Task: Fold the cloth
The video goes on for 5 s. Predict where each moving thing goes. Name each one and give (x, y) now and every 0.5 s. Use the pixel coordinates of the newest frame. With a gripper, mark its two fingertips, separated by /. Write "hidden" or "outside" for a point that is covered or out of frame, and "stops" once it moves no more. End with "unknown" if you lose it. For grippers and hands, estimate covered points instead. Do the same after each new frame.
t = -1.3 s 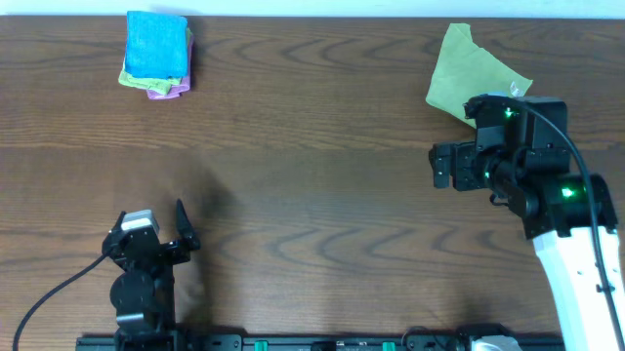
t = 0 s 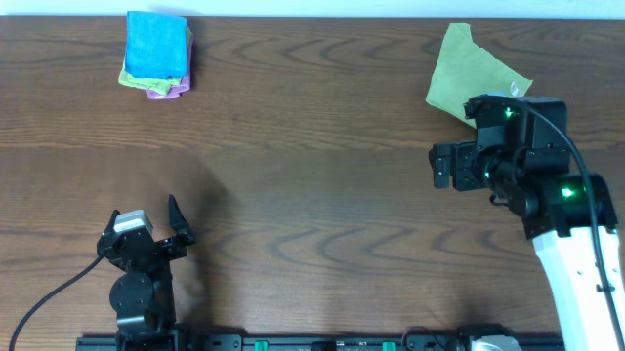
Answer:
robot's right gripper: (431, 155)/(486, 148) (433, 155)/(487, 149) (455, 172)/(521, 159) (444, 208)/(503, 196) (438, 216)/(494, 205) (430, 221)/(483, 210) stops

